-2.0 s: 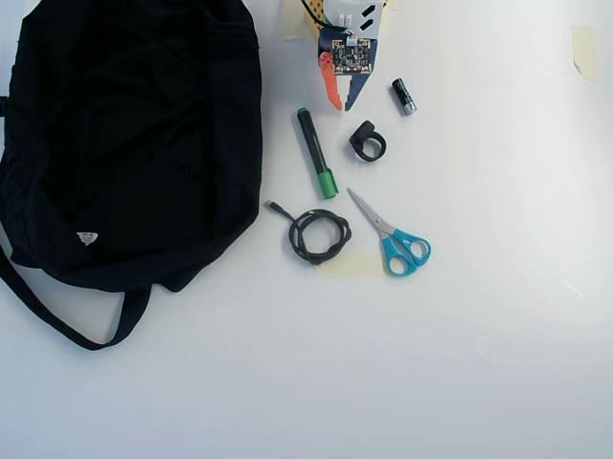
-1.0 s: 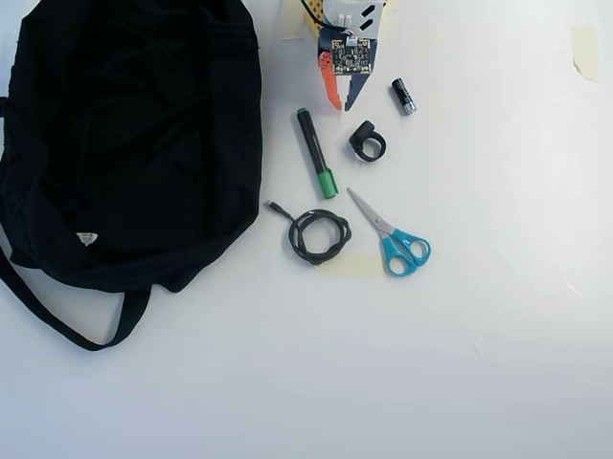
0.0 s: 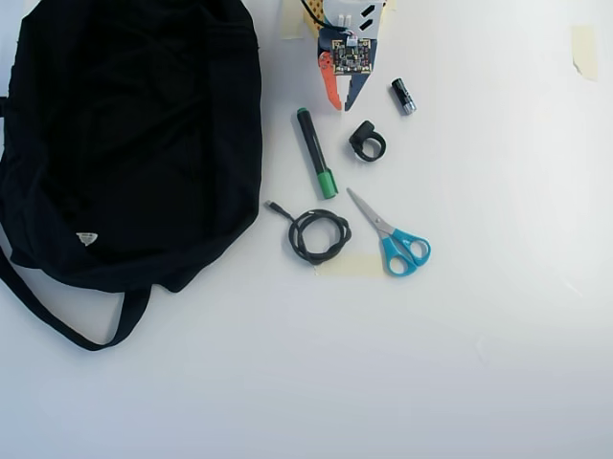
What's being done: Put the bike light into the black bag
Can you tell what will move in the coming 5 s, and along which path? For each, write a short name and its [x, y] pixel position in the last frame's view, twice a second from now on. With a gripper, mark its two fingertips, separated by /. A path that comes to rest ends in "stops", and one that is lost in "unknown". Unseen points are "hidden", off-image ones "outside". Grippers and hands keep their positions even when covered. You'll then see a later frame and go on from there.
gripper: [345, 107]/[345, 107] [353, 136]/[353, 136] [371, 173]/[371, 173] [379, 241]/[378, 241] [378, 242]/[378, 242] [370, 186]/[369, 186] [364, 139]/[364, 139] [368, 121]/[368, 121] [366, 144]/[366, 144] [375, 150]/[369, 164] [376, 150]/[368, 169]

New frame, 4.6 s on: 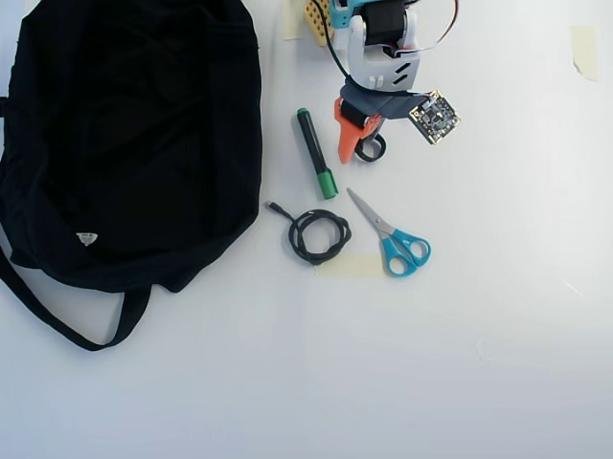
black bike light with ring strap: [368, 142] [368, 139] [369, 138] hidden [351, 137] [350, 131] [355, 109] [219, 65] [127, 65] [138, 110] [138, 110]
gripper: [375, 150]/[367, 167] [376, 150]/[368, 168] [374, 154]/[368, 169] [377, 162]/[377, 163] [354, 165]/[353, 165] [340, 155]/[340, 155] [341, 137]/[340, 137] [189, 77]/[188, 76] [107, 76]/[98, 69] [250, 93]/[234, 88] [316, 73]/[316, 73]

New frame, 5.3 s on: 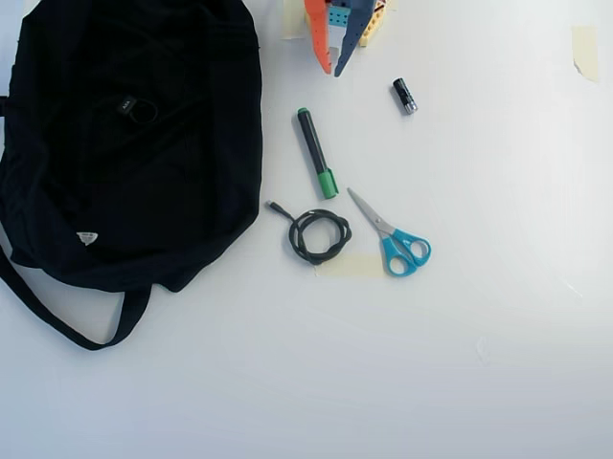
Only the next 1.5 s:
gripper: [334, 83]/[334, 83] [335, 98]/[335, 98] [337, 104]/[337, 104] [337, 104]/[337, 104]

